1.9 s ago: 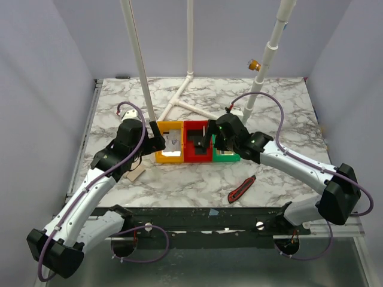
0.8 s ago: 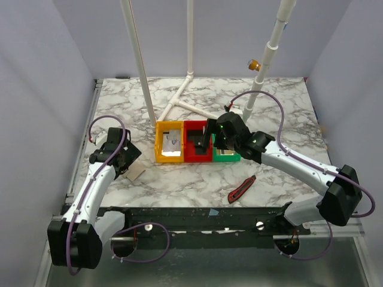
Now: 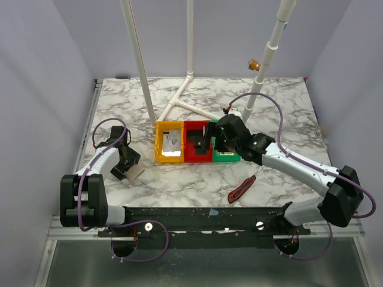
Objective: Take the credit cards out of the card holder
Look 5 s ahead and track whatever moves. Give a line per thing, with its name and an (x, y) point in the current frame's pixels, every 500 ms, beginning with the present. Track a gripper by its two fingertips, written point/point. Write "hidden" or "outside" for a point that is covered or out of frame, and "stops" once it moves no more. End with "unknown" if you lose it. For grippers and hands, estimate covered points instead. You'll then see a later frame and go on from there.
beige card holder: (134, 172) (137, 167) (152, 172) (178, 182) (186, 182) (191, 182) (191, 182) (193, 182) stops
robot's left gripper: (125, 176)/(135, 163) (130, 168)/(134, 163) (141, 174)/(146, 170) (177, 183)/(183, 181) (180, 180)/(193, 177) (183, 180)/(191, 180) (186, 181)/(189, 181) (187, 180)/(189, 180) (187, 180)/(188, 180) (181, 178)/(182, 178) (184, 173)/(185, 173)
robot's right gripper: (202, 143)/(222, 144) (200, 146)/(220, 146) (199, 148)/(218, 148) (204, 157)/(223, 156) (208, 165)/(226, 165) (205, 173)/(220, 175) (203, 175)/(214, 177) (197, 180)/(207, 181) (198, 181)/(201, 181) (197, 180)/(205, 180) (194, 173)/(206, 173)

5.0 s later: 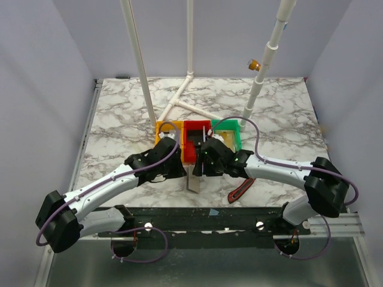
beige card holder: (194, 180) (194, 180) (197, 181) (201, 181) stops
robot's left gripper: (184, 173)/(185, 173) (186, 173)/(187, 173) (186, 173)/(188, 173) (187, 173)/(188, 173) (186, 173)/(188, 173) (186, 174)/(187, 174) (178, 179)/(183, 179) (182, 178)/(182, 178) (186, 182)/(186, 182) stops
robot's right gripper: (194, 173)/(206, 173) (192, 173)/(206, 173) (192, 174)/(206, 173) (198, 168)/(210, 167) (191, 176)/(203, 175) (197, 178)/(206, 178) (204, 180)/(212, 180) (211, 180)/(217, 180) (205, 174)/(212, 173) (195, 178)/(199, 178) (201, 179)/(205, 180)

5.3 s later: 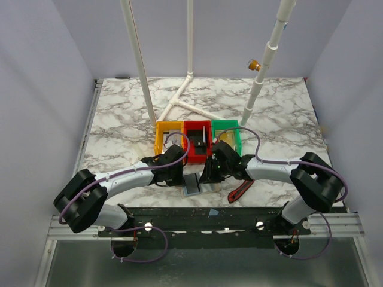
black credit card: (191, 184) (193, 183) (195, 183) (196, 183) (198, 184) stops
robot's left gripper: (184, 183)/(185, 183) (187, 182)/(187, 182) (188, 182)/(188, 182) (189, 182)/(189, 182) (190, 182)/(190, 182) stops

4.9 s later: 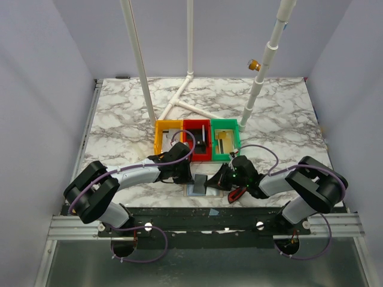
black credit card: (200, 184) (201, 184) (205, 185) (209, 183) (212, 182) (211, 178) (208, 169) (202, 152) (205, 139) stops
robot's left gripper: (193, 183)/(193, 183) (192, 184)/(192, 184) (192, 184)/(192, 184) (193, 182)/(193, 182) (193, 182)/(193, 182) (189, 184)/(189, 184) (178, 178)/(195, 177) (173, 174)/(190, 172) (170, 174)/(188, 172) stops
robot's right gripper: (205, 184)/(205, 184) (207, 184)/(207, 184) (211, 184)/(211, 184) (214, 180)/(214, 180) (217, 180)/(217, 180) (215, 175)/(215, 175) (213, 168)/(213, 168) (204, 148)/(204, 148) (208, 134)/(208, 134) (210, 130)/(210, 130) (209, 129)/(209, 129)

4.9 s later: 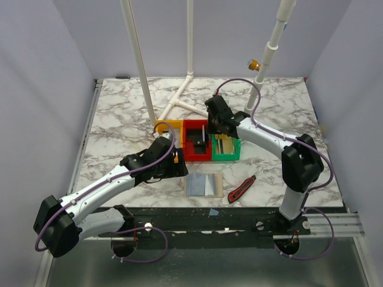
robot's left gripper: (169, 173)/(187, 172) (169, 173)/(187, 172) (169, 174)/(187, 172) (160, 175)/(177, 171) (158, 175)/(175, 170) (159, 175)/(176, 171) (160, 176)/(176, 173) (176, 177)/(180, 177) (193, 179)/(193, 179) (202, 181)/(202, 181) (212, 181)/(212, 181)
robot's right gripper: (209, 129)/(209, 129) (204, 128)/(213, 129) (207, 137)/(217, 137) (191, 178)/(201, 176) (191, 186)/(201, 183) (194, 186)/(200, 184) (198, 186)/(199, 185) (208, 185)/(208, 185) (210, 184)/(210, 184) (210, 183)/(211, 183) (216, 174)/(219, 175)

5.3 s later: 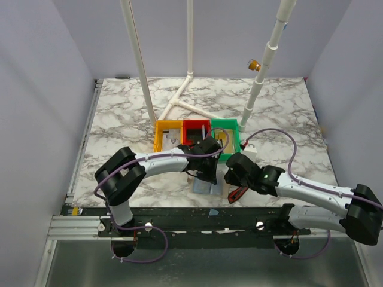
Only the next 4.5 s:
robot's left gripper: (216, 183)/(216, 183) (219, 185)/(219, 185) (217, 177)/(217, 177) (206, 179)/(206, 179) (197, 180)/(198, 180) (195, 177)/(195, 177) (195, 177)/(195, 177) (196, 177)/(196, 177) stops
robot's right gripper: (226, 176)/(229, 177) (230, 178)/(234, 178) (224, 179)/(227, 180) (225, 180)/(225, 180) (222, 173)/(222, 173) (214, 167)/(221, 167) (206, 176)/(210, 176) (206, 178)/(209, 179) (208, 177)/(211, 178) (209, 177)/(210, 178)

